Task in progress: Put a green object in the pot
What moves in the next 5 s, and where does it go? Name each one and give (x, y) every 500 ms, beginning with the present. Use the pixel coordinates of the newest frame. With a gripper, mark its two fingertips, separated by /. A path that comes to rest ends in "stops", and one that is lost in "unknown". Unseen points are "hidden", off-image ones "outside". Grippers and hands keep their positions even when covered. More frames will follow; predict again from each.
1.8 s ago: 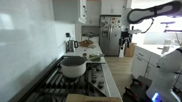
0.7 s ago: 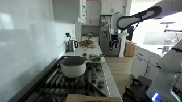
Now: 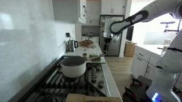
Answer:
gripper: (107, 50)/(105, 53) (105, 51)/(106, 54) (102, 52)/(105, 55) (99, 54)/(103, 57) (97, 56)/(100, 58) (96, 57)/(99, 59) (97, 57)/(100, 59) (98, 57)/(100, 59) (98, 58)/(100, 59) stops

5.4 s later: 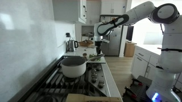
green leafy vegetable: (98, 58) (97, 55) (97, 51) (93, 48) (89, 47) (85, 49) (81, 51) (77, 53) hidden hidden hidden
gripper: (98, 57)/(98, 57) (97, 54)/(98, 54) (97, 49)/(97, 49) (93, 44)/(93, 45) (89, 43)/(89, 44) (84, 46)/(85, 47) (80, 48)/(80, 49) (76, 50)/(77, 51) (75, 49)/(76, 51) (75, 47)/(77, 49) (80, 43)/(80, 45)

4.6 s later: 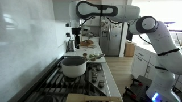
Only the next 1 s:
gripper: (76, 46)/(78, 49) (81, 42)/(81, 44) (81, 42)/(81, 44)

